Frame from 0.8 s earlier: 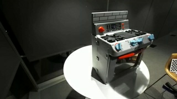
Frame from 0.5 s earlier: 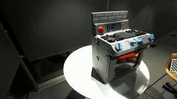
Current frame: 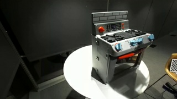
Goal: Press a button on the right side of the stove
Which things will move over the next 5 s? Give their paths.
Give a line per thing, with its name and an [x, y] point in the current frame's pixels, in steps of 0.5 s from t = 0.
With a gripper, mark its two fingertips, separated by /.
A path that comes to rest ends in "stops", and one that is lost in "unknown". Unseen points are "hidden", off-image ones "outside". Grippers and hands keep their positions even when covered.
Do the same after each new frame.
black robot gripper: outside outside [163, 15]/[166, 17] [155, 17]/[160, 17] [144, 19]/[151, 18] [140, 19]/[148, 19] [138, 20]/[146, 19] [137, 21]/[145, 20] [135, 21]/[144, 21] [131, 22]/[141, 21] [128, 22]/[138, 22]

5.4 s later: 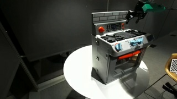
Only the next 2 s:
black robot gripper: [126, 23]/[136, 23] [125, 24]/[135, 24] [124, 25]/[133, 24] [124, 25]/[134, 24] [129, 24]/[139, 23]

